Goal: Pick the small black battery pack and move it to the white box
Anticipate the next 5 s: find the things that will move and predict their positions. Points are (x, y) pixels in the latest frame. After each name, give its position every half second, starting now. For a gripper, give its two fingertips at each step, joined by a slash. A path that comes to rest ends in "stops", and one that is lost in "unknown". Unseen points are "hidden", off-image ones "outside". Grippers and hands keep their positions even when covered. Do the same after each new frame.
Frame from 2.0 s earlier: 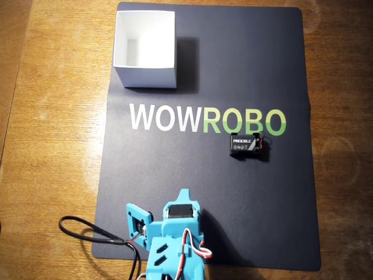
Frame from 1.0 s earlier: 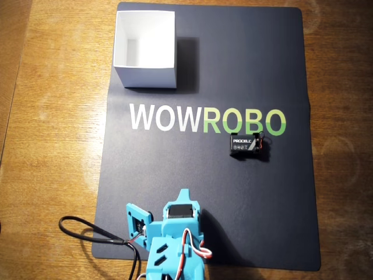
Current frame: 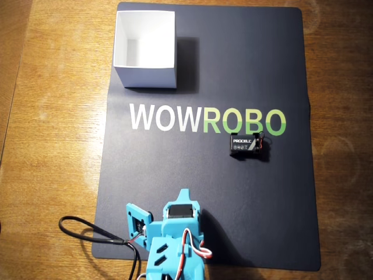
blue robot gripper: (185, 190)/(184, 195) (185, 190)/(184, 195) (185, 190)/(184, 195) (185, 190)/(184, 195) (185, 190)/(184, 195) (185, 188)/(184, 195) (191, 155)/(191, 162) (226, 156)/(225, 164) (245, 148)/(244, 160) (249, 137)/(250, 157) (247, 131)/(249, 159)

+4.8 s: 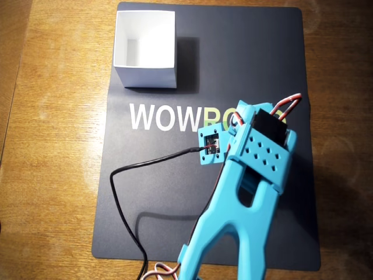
blue robot gripper: (247, 133)/(249, 159) (249, 127)/(248, 159) (248, 127)/(248, 159) (248, 126)/(248, 159) (247, 126)/(247, 157) (244, 125)/(246, 156) (242, 125)/(245, 155) stops

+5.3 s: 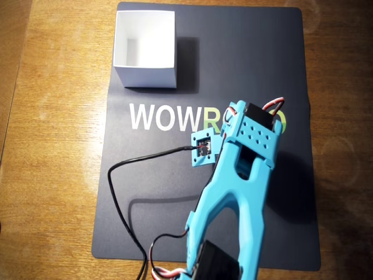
small black battery pack: hidden hidden hidden hidden (180, 29) hidden (149, 20) (146, 21) (144, 34) (145, 27) hidden
blue robot gripper: (241, 131)/(244, 155) (242, 135)/(244, 155) (241, 131)/(243, 152) (217, 92)/(224, 113) (179, 32)/(193, 50) (148, 8)/(168, 22) (140, 14)/(160, 24) (135, 17)/(156, 26) (133, 31)/(154, 37) (131, 22)/(155, 32) (123, 18)/(155, 31)

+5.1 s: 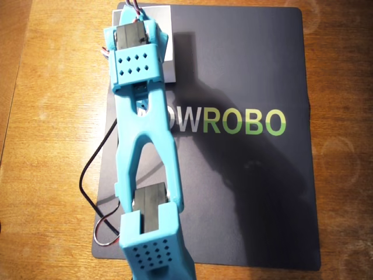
blue robot gripper: (121, 17)/(154, 31) (121, 17)/(154, 31) (149, 47)/(170, 69) (177, 76)/(185, 107) (205, 106)/(200, 145) (202, 127)/(198, 167) (195, 140)/(192, 181) (185, 146)/(183, 188) (183, 166)/(182, 194) (184, 184)/(183, 197) (184, 194)/(183, 198)

